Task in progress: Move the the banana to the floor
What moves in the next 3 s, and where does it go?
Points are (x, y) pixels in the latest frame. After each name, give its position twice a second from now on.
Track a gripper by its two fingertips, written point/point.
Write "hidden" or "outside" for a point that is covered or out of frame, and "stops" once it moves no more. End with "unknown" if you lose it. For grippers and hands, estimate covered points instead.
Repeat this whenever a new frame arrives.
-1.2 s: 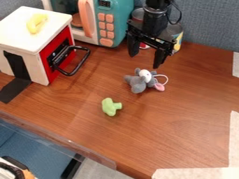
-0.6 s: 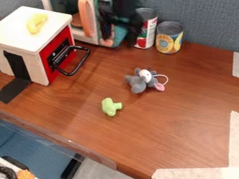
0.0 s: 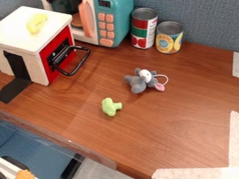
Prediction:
yellow toy banana: (36, 23) (36, 23) (37, 23) (43, 22) (77, 27) (122, 59) (149, 97)
black robot gripper: (50, 2)/(77, 4) (24, 7)/(47, 11) (26, 22)/(46, 25) (33, 25)/(46, 27) (66, 29)/(80, 34) (110, 61)/(124, 68) (139, 100)/(151, 107)

